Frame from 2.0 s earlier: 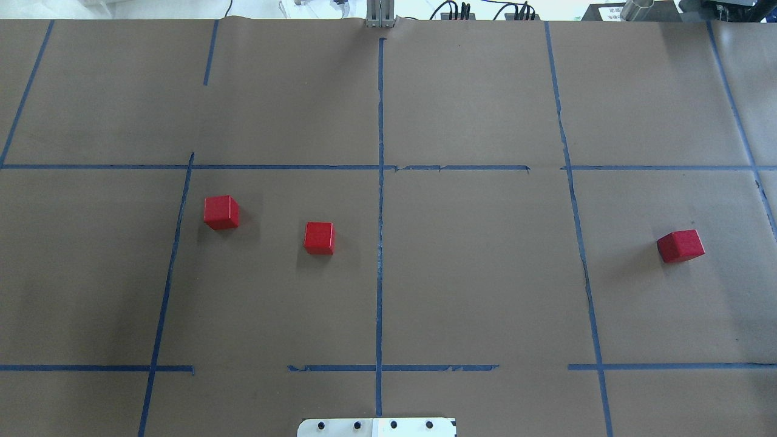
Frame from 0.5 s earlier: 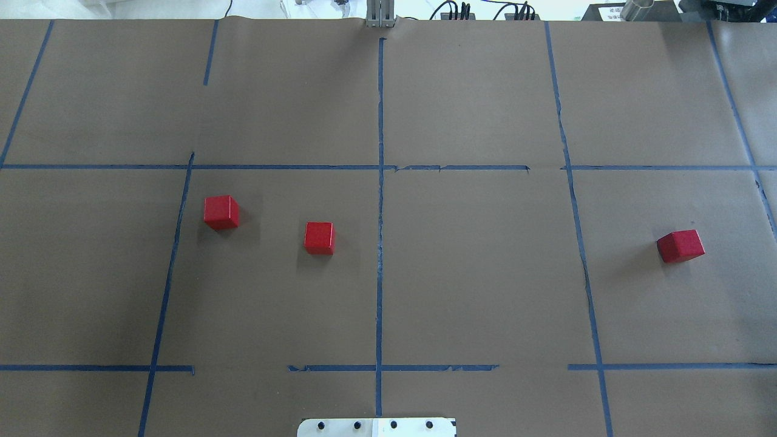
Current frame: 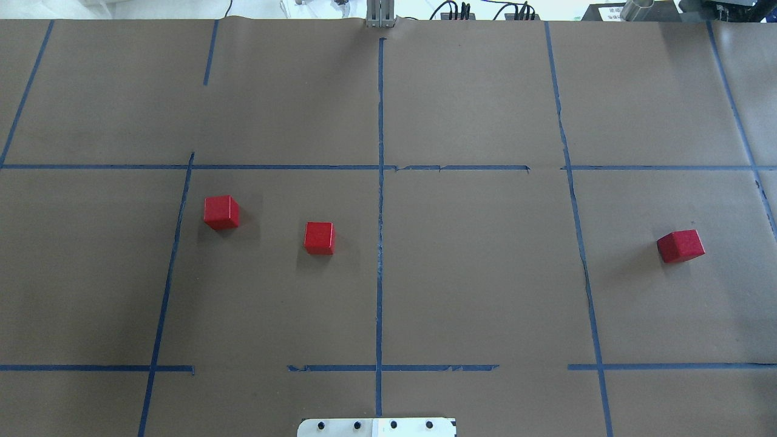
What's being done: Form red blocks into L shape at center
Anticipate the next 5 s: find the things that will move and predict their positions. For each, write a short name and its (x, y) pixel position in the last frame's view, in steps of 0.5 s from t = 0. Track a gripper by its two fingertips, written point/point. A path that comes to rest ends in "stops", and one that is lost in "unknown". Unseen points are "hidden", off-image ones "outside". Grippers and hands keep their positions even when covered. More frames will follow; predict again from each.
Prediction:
red cube: (681, 246) (681, 246) (681, 246) (681, 246) (681, 246) (680, 246) (674, 247) (584, 255) (495, 263) (417, 270) (363, 276)
robot's right gripper: outside outside outside (702, 249)/(746, 249) (655, 251)/(696, 249) (654, 251)/(695, 248) (655, 250)/(679, 249) (596, 249)/(619, 249) (449, 262)/(475, 269) (357, 277)/(384, 285) (351, 278)/(377, 285)

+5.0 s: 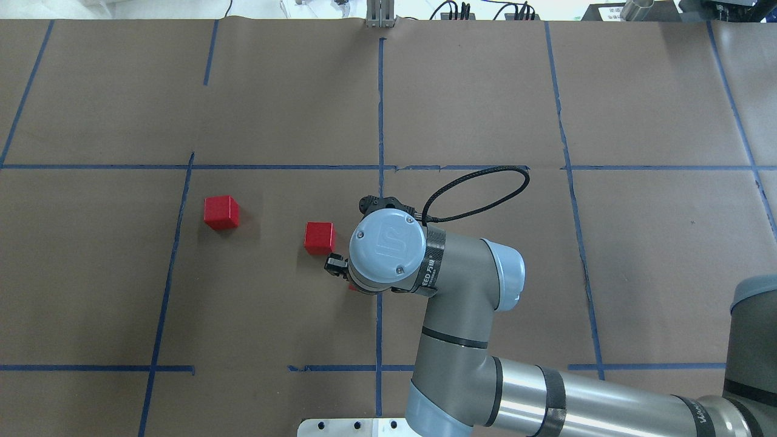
robot's left gripper: outside outside outside outside outside outside (91, 193)/(130, 195) (243, 240)/(286, 245) (288, 252)/(333, 258) (301, 244)/(345, 248) (297, 235)/(340, 239)
robot's right gripper: (350, 278)/(377, 285) (359, 282)/(386, 287) (362, 285)/(389, 289) (355, 284)/(393, 288) (354, 273)/(404, 277) (415, 262)/(470, 266) (507, 262)/(563, 265) (542, 264)/(598, 265) stops

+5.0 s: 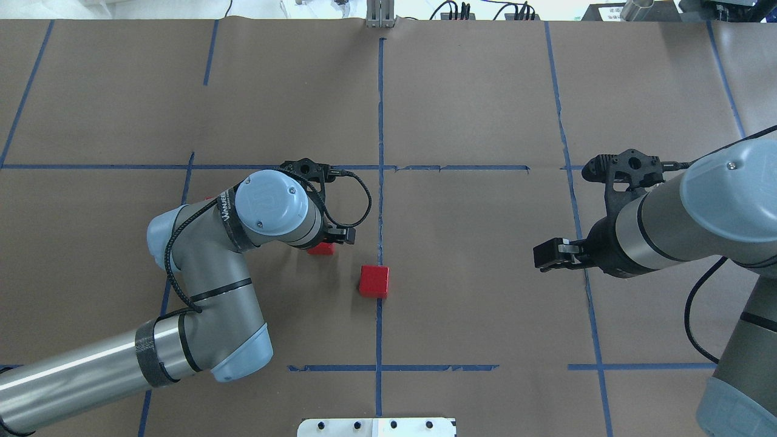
red cube: (321, 239) (327, 236) (352, 236) hidden hidden hidden (375, 261) stops
robot's left gripper: (297, 235)/(340, 239) (309, 226)/(338, 229) (337, 222)/(363, 223) (360, 243)/(387, 243) (364, 251)/(391, 251) (361, 252)/(391, 252) (356, 249)/(402, 248) (342, 211)/(390, 209) (262, 171)/(308, 171) (197, 178)/(242, 176) (185, 194)/(229, 187)

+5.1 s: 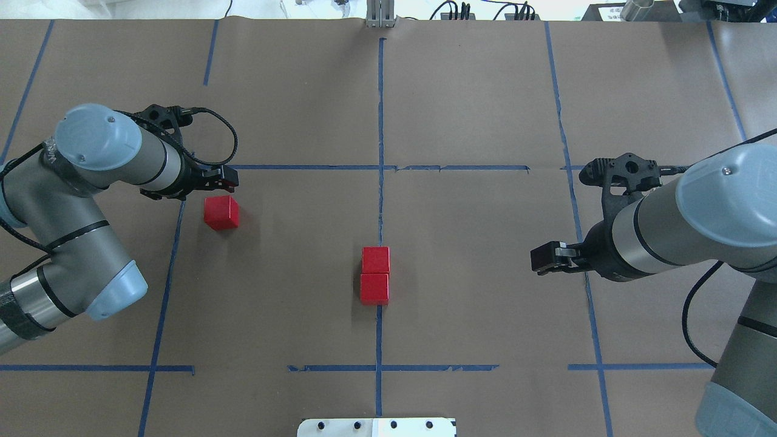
red cube: (221, 212) (221, 212) (221, 213) (224, 212) (248, 219) (298, 243) (321, 249) (332, 248) (340, 255) (344, 259) (346, 262)
robot's left gripper: (185, 197)/(229, 189) (196, 205)/(240, 197) (205, 211)/(240, 204) (210, 208)/(236, 204) (225, 210)/(250, 195) (284, 256)/(296, 229) (309, 263)/(312, 234) (323, 262)/(324, 234) (333, 268)/(333, 241) (339, 273)/(338, 246) (341, 274)/(340, 247)

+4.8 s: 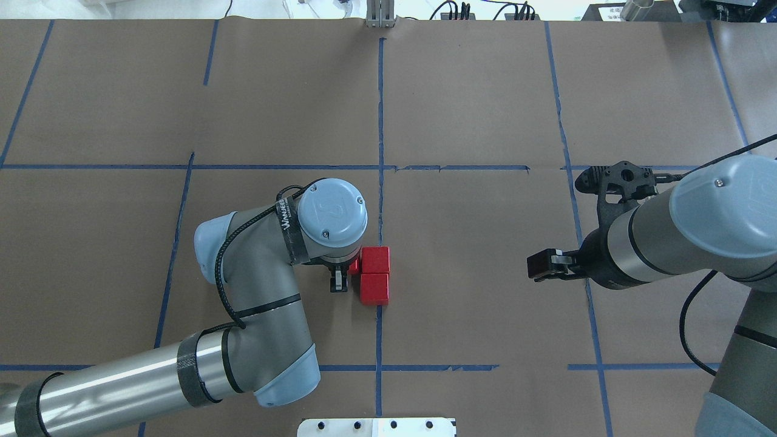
robot's left gripper: (340, 273)/(340, 246) (341, 277)/(341, 249) (350, 281)/(349, 235) (352, 253)/(351, 204) (317, 244)/(335, 197) (239, 220)/(280, 184) (124, 186)/(179, 169) (8, 150)/(66, 149) outside outside outside
robot's right gripper: (533, 276)/(589, 277) (533, 276)/(589, 277) (533, 277)/(589, 277) (534, 277)/(590, 278) (545, 274)/(601, 276) (600, 246)/(658, 254) (675, 220)/(734, 226) (758, 212)/outside outside outside outside

